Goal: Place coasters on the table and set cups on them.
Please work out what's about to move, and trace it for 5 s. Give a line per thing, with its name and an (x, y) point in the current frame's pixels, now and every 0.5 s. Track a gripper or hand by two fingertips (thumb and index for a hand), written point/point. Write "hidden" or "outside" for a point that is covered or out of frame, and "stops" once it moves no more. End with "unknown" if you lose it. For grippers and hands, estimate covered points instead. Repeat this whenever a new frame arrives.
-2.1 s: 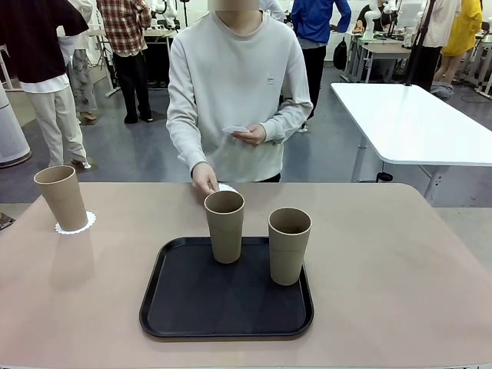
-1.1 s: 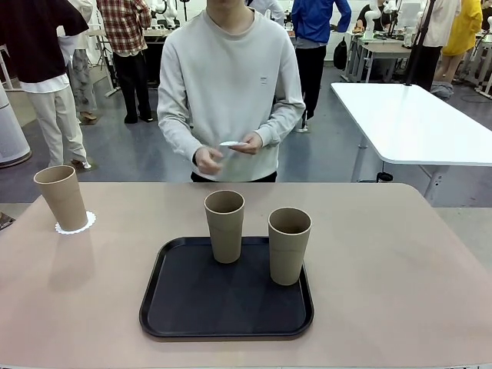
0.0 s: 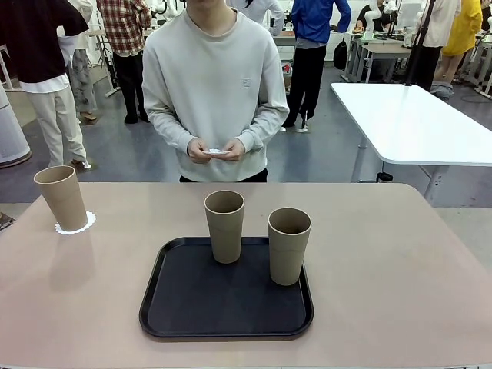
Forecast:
white paper coaster: (216, 151) (223, 153) (229, 154) (230, 154) stops
hand on the left: (206, 151)/(212, 156) (214, 153)/(218, 158) (220, 153)/(224, 158) (222, 153)/(226, 158) stops
hand on the right: (222, 150)/(213, 156) (227, 153)/(224, 158) (235, 153)/(232, 158) (236, 153)/(233, 158) stops
robot's left gripper: outside outside outside (26, 153)/(34, 153) (123, 197)/(126, 178) (143, 218)/(150, 201) (166, 213)/(171, 198) (166, 213)/(172, 197) (173, 221)/(179, 202) (186, 234)/(193, 208) (199, 236)/(209, 214)

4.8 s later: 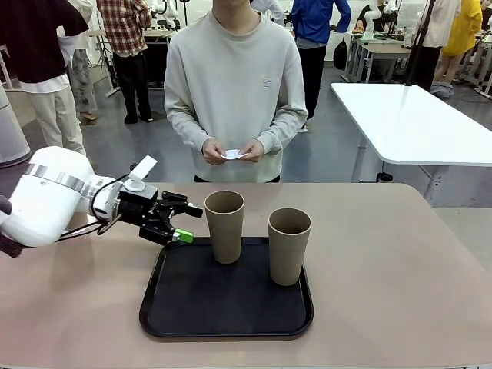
tall brown cup: (225, 226) (225, 226) (225, 226) (225, 226) (226, 228) (227, 223) (225, 186) (223, 168) (220, 153) (221, 143) (227, 140)
robot's left gripper: (193, 238)/(203, 214) (205, 236)/(214, 215) (209, 239)/(217, 218) (220, 243)/(228, 221) (234, 249)/(241, 233) (240, 246)/(241, 243) (233, 216)/(241, 197) (232, 173)/(239, 156) (229, 174)/(236, 158) (231, 161)/(237, 146) (231, 161)/(240, 148)

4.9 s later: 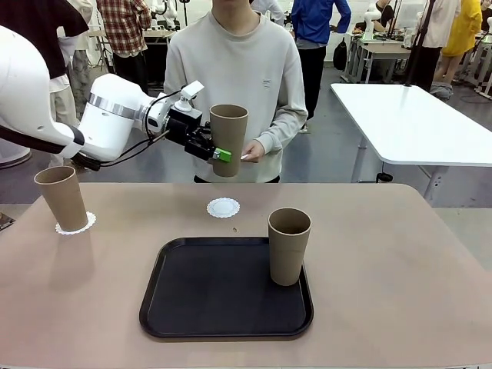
tall brown cup: (228, 139) (227, 145) (226, 149) (222, 158) (222, 163) (222, 166) (223, 173) (223, 181) stops
robot's left gripper: (233, 158)/(241, 146) (229, 164)/(240, 152) (228, 169)/(240, 155) (223, 178)/(235, 164) (225, 181)/(236, 168) (223, 187)/(235, 175) (223, 199)/(237, 186) (225, 199)/(237, 185) (227, 196)/(238, 183) (224, 195)/(238, 182) (223, 197)/(236, 183)

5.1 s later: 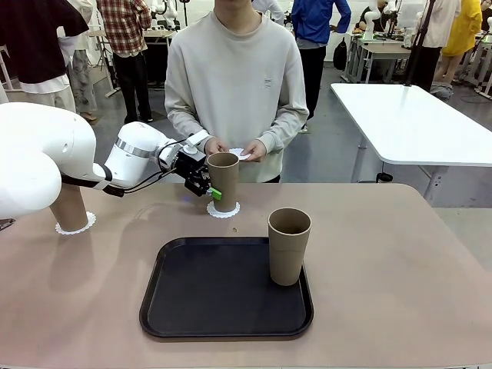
robot's left gripper: (222, 197)/(236, 183) (219, 198)/(233, 184) (213, 197)/(227, 183) (209, 196)/(223, 182) (201, 184)/(212, 169) (175, 189)/(181, 177) (152, 181)/(148, 166) (139, 176)/(130, 157) (140, 179)/(132, 160) (129, 187)/(110, 176) (91, 209)/(67, 199)

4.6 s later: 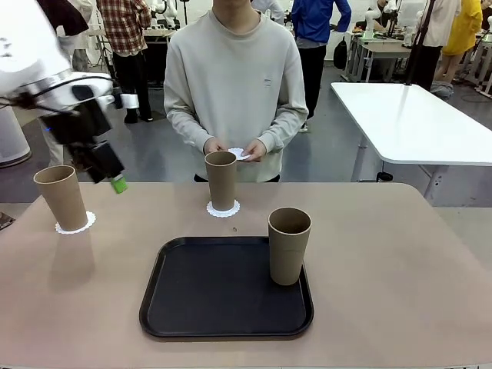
white paper coaster: (236, 154) (236, 154) (236, 154) (237, 154) (239, 154) (253, 161) (314, 191) (375, 221) stops
hand on the left: (228, 151)/(231, 158) (228, 151)/(231, 158) (228, 151)/(231, 158) (229, 151)/(231, 158) (230, 151)/(232, 158) (231, 151)/(233, 158) (232, 151)/(231, 158) (233, 151)/(230, 158) (229, 152)/(226, 160) (223, 152)/(221, 163) (216, 153)/(216, 167)
hand on the right: (242, 154)/(241, 160) (242, 154)/(241, 160) (242, 154)/(241, 160) (245, 155)/(243, 160) (247, 156)/(246, 161) (261, 161)/(261, 166) (319, 186)/(323, 187) (377, 211)/(385, 209) (294, 181)/(296, 185) (228, 157)/(223, 162) (216, 150)/(209, 155)
robot's left gripper: (118, 194)/(97, 185) (93, 208)/(69, 200) (26, 194)/(34, 208) outside outside stops
robot's right gripper: outside outside outside outside outside outside outside outside outside outside (451, 140)/(442, 138)

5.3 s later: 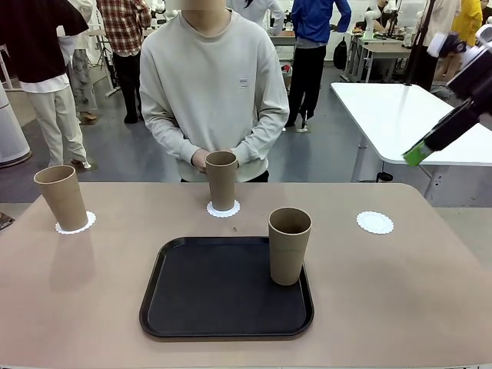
hand on the left: (216, 155)/(215, 168) (214, 160)/(214, 175) (224, 161)/(223, 175) (225, 165)/(225, 178) (226, 170)/(227, 181) stops
hand on the right: (218, 151)/(211, 157) (223, 154)/(218, 165) (230, 158)/(226, 171) (233, 166)/(230, 175) (236, 174)/(233, 180) (237, 178)/(234, 183) stops
robot's right gripper: (418, 151)/(408, 160) (415, 158)/(405, 168) (384, 157)/(388, 183) (358, 173)/(364, 195) (358, 177)/(366, 199) (339, 203)/(352, 230) (326, 226)/(335, 250) (312, 231)/(321, 255) (312, 230)/(320, 254) (310, 233)/(319, 256) (297, 232)/(306, 259)

